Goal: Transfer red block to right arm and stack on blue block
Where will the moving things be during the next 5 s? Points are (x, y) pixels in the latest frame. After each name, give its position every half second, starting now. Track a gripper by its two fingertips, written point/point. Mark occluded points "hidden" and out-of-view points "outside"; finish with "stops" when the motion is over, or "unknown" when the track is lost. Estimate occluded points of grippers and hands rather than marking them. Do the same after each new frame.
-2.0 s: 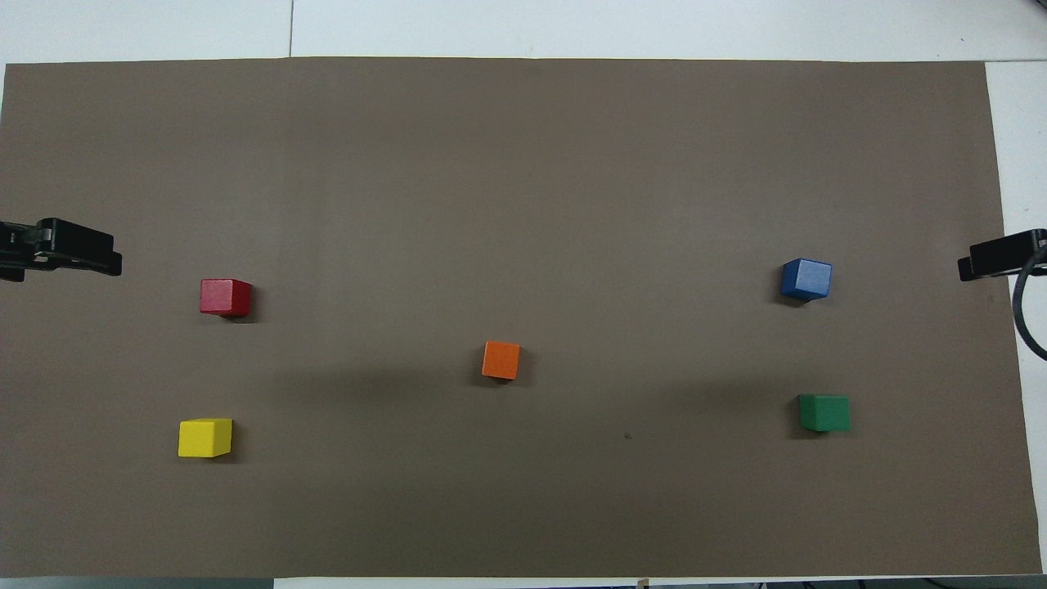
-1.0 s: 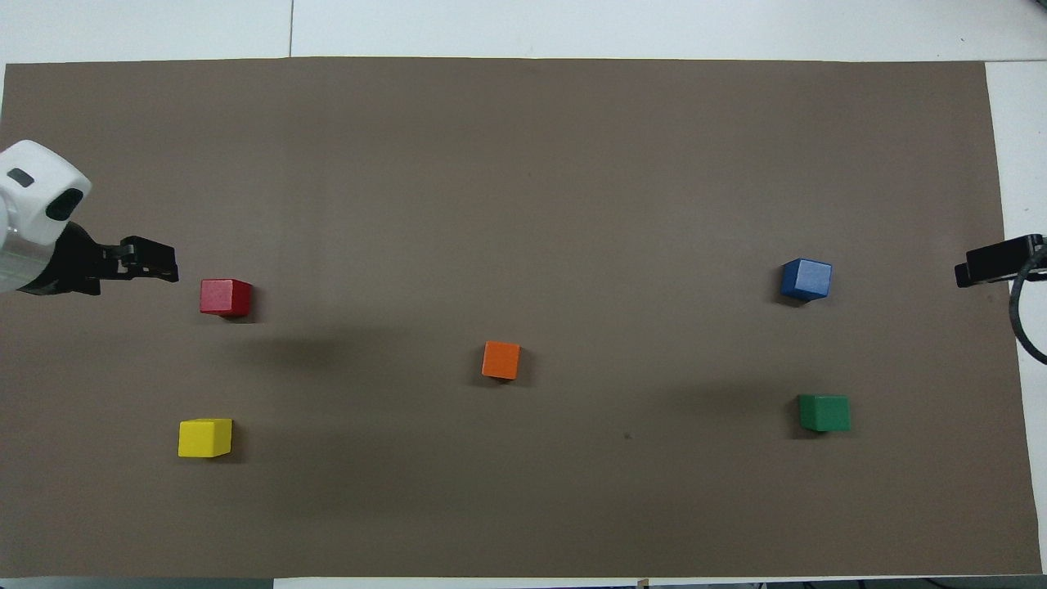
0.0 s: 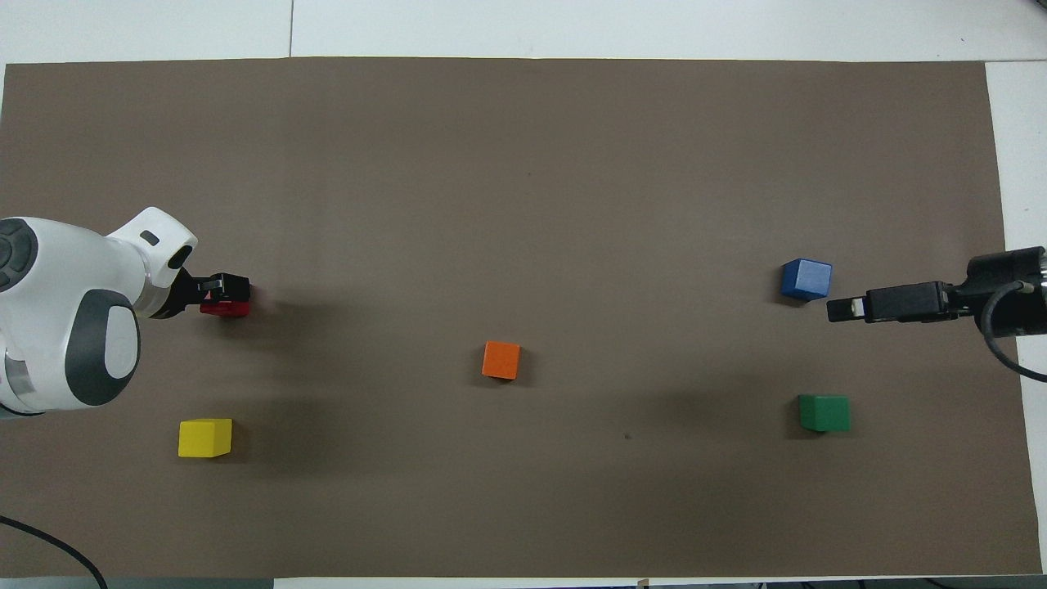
red block: (226, 298) (220, 298) (223, 286) (340, 345) (470, 425) (501, 427) (496, 430) (488, 432) (485, 446) (484, 448) (487, 439)
robot's left gripper: (242, 292)/(183, 301) (240, 294)/(199, 300) (224, 260)/(191, 285) (379, 324)/(354, 374) (488, 397)/(478, 460) (505, 398)/(498, 460) (499, 401)/(494, 461) (479, 393)/(479, 453) (472, 417)/(472, 475) stops
robot's right gripper: (864, 312)/(830, 310) (769, 341)/(775, 338) (706, 368)/(754, 360) (610, 365)/(677, 356) (559, 388)/(636, 381) (517, 423)/(592, 417) (469, 453)/(550, 450) (465, 458)/(546, 457) (456, 460)/(522, 457) (457, 450)/(500, 447) (457, 446)/(500, 443)

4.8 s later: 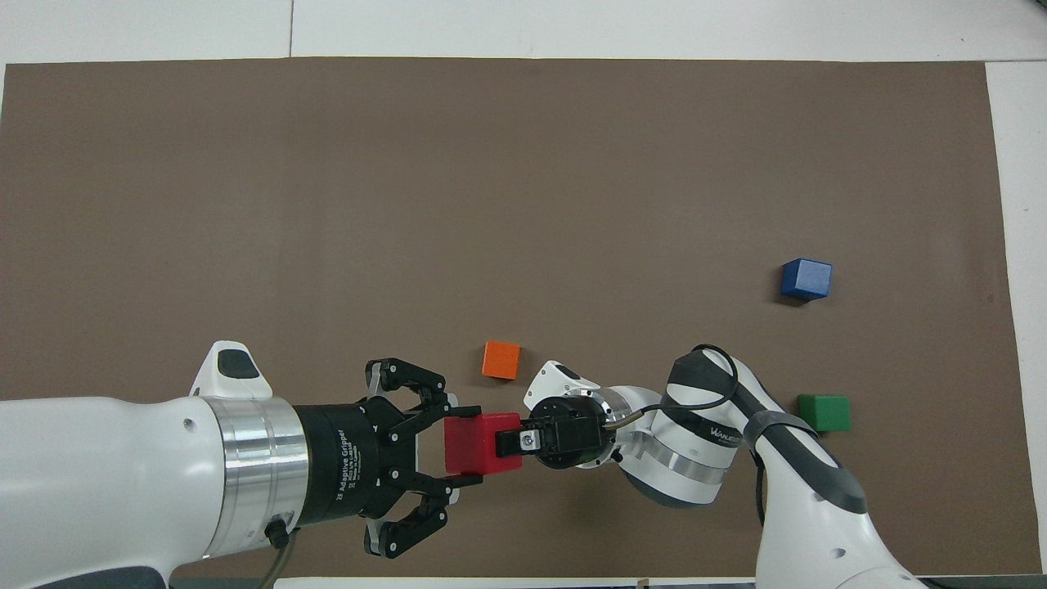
red block: (483, 443) (495, 430) (504, 419) (536, 368) (588, 332) (645, 329) (700, 335) (781, 306) (823, 289) (824, 269) (824, 267)
robot's left gripper: (473, 414)/(474, 473) (475, 409)/(476, 477) (430, 383)/(434, 489) (231, 302)/(215, 388) (160, 298)/(96, 355) (93, 249)/(13, 297) (91, 243)/(9, 289) (105, 237)/(21, 277) (126, 242)/(36, 278) (100, 261)/(7, 299) (114, 255)/(25, 291)
robot's right gripper: (457, 446)/(500, 443) (461, 443)/(504, 438) (476, 425)/(520, 419) (508, 380)/(548, 370) (559, 343)/(590, 324) (630, 351)/(644, 333) (691, 348)/(674, 337) (796, 308)/(758, 305) (849, 284)/(804, 286) (837, 264)/(796, 266) (838, 269)/(801, 269)

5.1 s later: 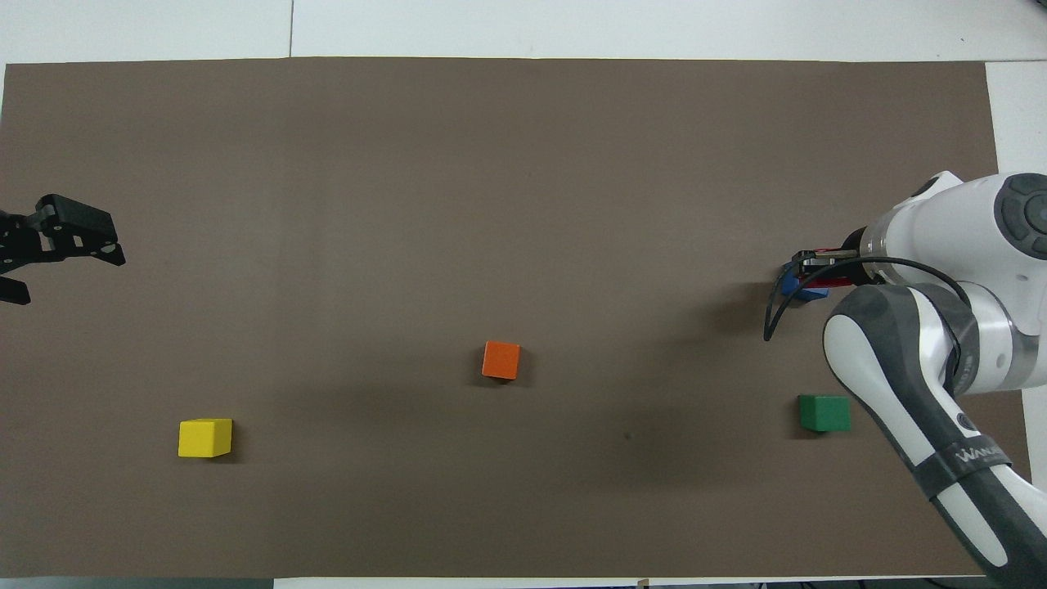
robot's left gripper: (114, 255)/(25, 292) (114, 259)/(23, 289) (116, 260)/(25, 290) (118, 261)/(27, 290) (121, 262)/(30, 290) (121, 262)/(30, 290) (120, 262)/(29, 291) (116, 262)/(25, 291) (116, 262)/(25, 291) (116, 262)/(25, 291) (98, 263)/(3, 294)
robot's right gripper: (836, 269)/(799, 269) (836, 263)/(800, 261) (831, 266)/(796, 260) (833, 268)/(798, 263) (840, 269)/(805, 262) (832, 272)/(798, 264) (833, 271)/(798, 263) (848, 273)/(790, 259) (871, 247)/(808, 238) (947, 234)/(871, 230) (1022, 258)/(933, 260)

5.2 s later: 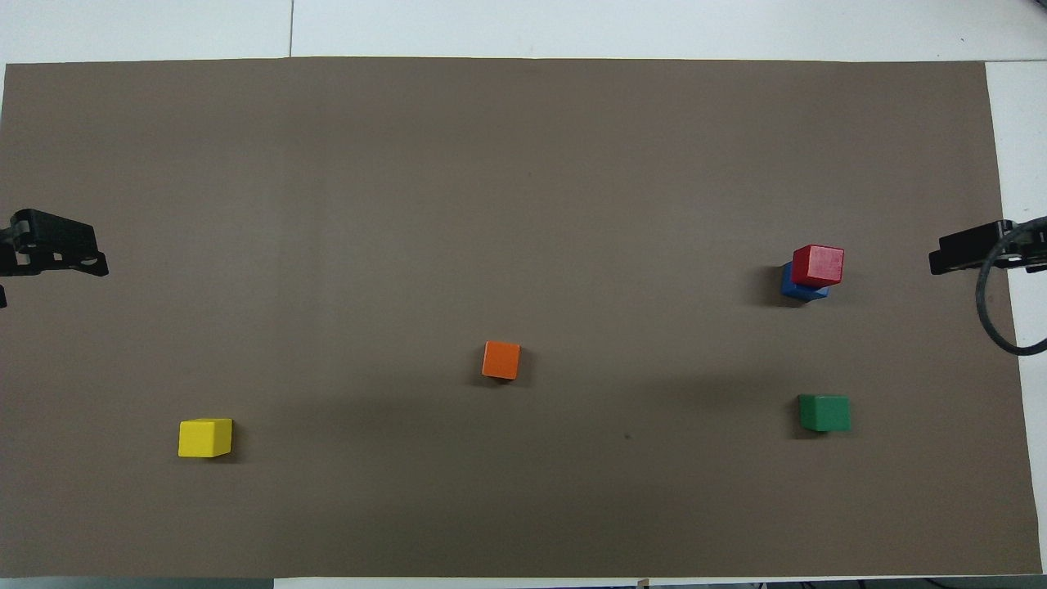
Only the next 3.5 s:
robot's left gripper: (96, 266)/outside (146, 269)/(57, 282) (138, 268)/(47, 278) (137, 276)/(44, 281) (131, 287)/(37, 292) (151, 274)/(59, 277) (168, 276)/(81, 278) (179, 276)/(94, 278)
robot's right gripper: (1039, 263)/(948, 266) outside/(962, 265) outside/(957, 284) outside/(967, 289) stops

